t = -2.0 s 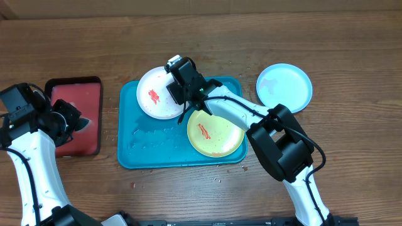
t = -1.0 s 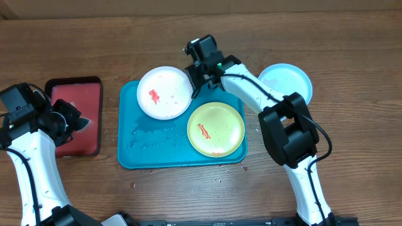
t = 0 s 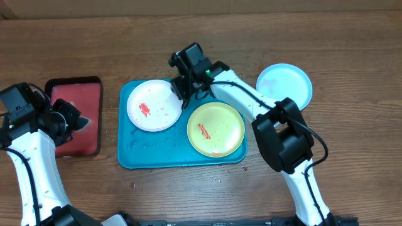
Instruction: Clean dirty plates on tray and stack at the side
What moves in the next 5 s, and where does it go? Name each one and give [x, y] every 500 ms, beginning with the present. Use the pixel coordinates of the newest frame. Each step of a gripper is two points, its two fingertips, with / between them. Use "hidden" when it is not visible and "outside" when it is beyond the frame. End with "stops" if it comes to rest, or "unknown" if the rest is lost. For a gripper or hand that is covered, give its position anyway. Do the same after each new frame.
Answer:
white plate: [155, 105] [155, 105] [154, 112] [160, 115] [161, 115] [158, 112] [157, 111] [156, 110] [157, 109] [159, 111] [153, 93]
green and pink sponge: [77, 122] [77, 122] [107, 104] [144, 103] [155, 107] [164, 110] [160, 104] [155, 97] [145, 105] [122, 96] [72, 109]
robot's left gripper: [75, 117]/[75, 117] [75, 117]/[75, 117] [107, 102]/[107, 102] [143, 101]/[143, 101] [156, 105]/[156, 104] [164, 108]/[164, 108] [140, 113]/[140, 113] [159, 96]/[159, 96] [152, 100]/[152, 100] [117, 95]/[117, 95] [65, 106]/[65, 105]
robot's right gripper: [173, 90]/[185, 83] [170, 95]/[177, 91] [180, 102]/[180, 102] [182, 106]/[192, 105] [185, 107]/[188, 107] [186, 108]/[186, 108] [184, 110]/[184, 110] [185, 109]/[185, 109] [186, 108]/[186, 108] [186, 109]/[186, 109] [182, 84]/[182, 84]

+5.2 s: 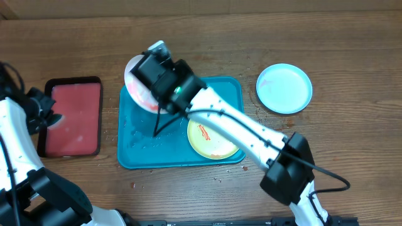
white plate: [150, 84] [163, 78] [172, 71] [211, 63] [284, 63] [274, 86] [278, 87] [280, 87] [284, 88] stops
robot's left gripper: [49, 114]/[49, 114] [49, 118]/[49, 118] [49, 118]/[49, 117] [49, 117]/[49, 116] [50, 115]/[50, 115] [55, 112]/[55, 111] stops
robot's right gripper: [178, 71]/[178, 71] [180, 65]/[180, 64] [183, 74]/[183, 74] [234, 49]/[234, 49] [312, 72]/[312, 72] [306, 86]/[306, 86] [291, 80]/[298, 83] [295, 99]/[295, 99] [308, 93]/[308, 93] [244, 97]/[254, 95] [226, 109]/[235, 105]

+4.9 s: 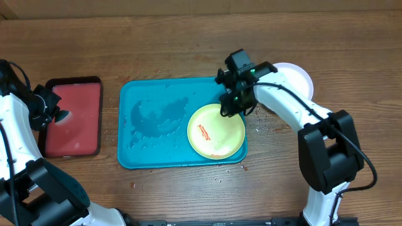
yellow plate: [216, 131] [216, 131] [199, 122] [192, 124] [189, 120] [185, 117] [182, 114] [178, 112] [180, 110] [181, 107] [180, 105]
green and pink sponge: [58, 114] [58, 114] [82, 97] [151, 92] [162, 99] [172, 107] [177, 112] [160, 110] [169, 111] [178, 112] [166, 107]
robot's left gripper: [56, 111]/[56, 110] [56, 110]/[56, 110] [81, 97]/[81, 96] [152, 90]/[152, 90] [173, 95]/[173, 95] [181, 106]/[181, 106] [180, 109]/[180, 109] [156, 109]/[156, 109] [182, 112]/[182, 112] [180, 110]/[183, 110] [157, 104]/[157, 104]
robot's right gripper: [224, 111]/[233, 107] [228, 110]/[237, 105] [221, 110]/[223, 110] [213, 119]/[230, 119] [213, 119]/[215, 119] [206, 110]/[208, 110] [207, 108]/[209, 108] [205, 110]/[207, 110] [208, 108]/[210, 108] stops

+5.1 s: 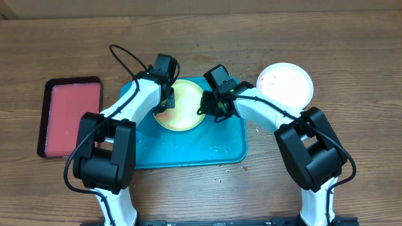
yellow plate: [180, 105] [180, 101] [175, 106] [176, 104] [187, 95] [197, 92] [226, 81] [287, 72] [286, 78] [285, 85] [285, 88]
green and pink sponge: [162, 105] [120, 101] [86, 109] [73, 123] [70, 126] stops
robot's left gripper: [156, 102]/[156, 101] [137, 95]/[137, 95] [79, 107]/[79, 107] [58, 131]/[75, 111] [68, 124]/[84, 100] stops
robot's right gripper: [208, 108]/[209, 109] [211, 109]/[211, 109] [198, 93]/[198, 93] [197, 92]/[197, 92] [201, 79]/[201, 79] [203, 80]/[203, 80] [257, 62]/[257, 62] [315, 79]/[315, 79] [299, 83]/[325, 95] [288, 101]/[320, 109] [279, 117]/[312, 123]

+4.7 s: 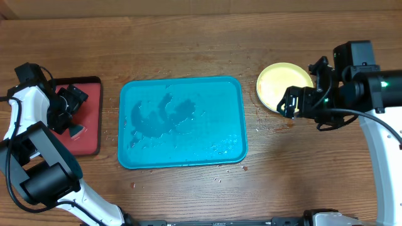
robot's left gripper: [68, 123]/[85, 99] [68, 123]/[85, 99] [69, 123]/[85, 99] [69, 123]/[85, 99] [69, 123]/[85, 99] [69, 123]/[85, 99] [69, 123]/[85, 99] [69, 125]/[87, 101] [60, 84]/[88, 64] [86, 121]/[120, 114] [93, 131]/[127, 125]
robot's right gripper: [279, 109]/[311, 115] [277, 106]/[309, 111] [277, 121]/[308, 115] [280, 135]/[312, 124] [286, 127]/[319, 123] [290, 127]/[323, 125] stops

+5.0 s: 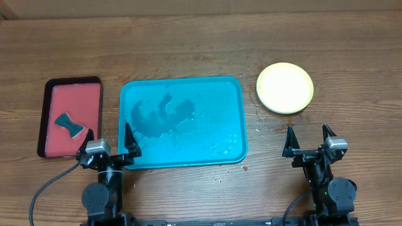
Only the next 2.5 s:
robot's left gripper: [93, 131]/[127, 125] [108, 134]/[141, 132] [112, 133]/[146, 133] stops

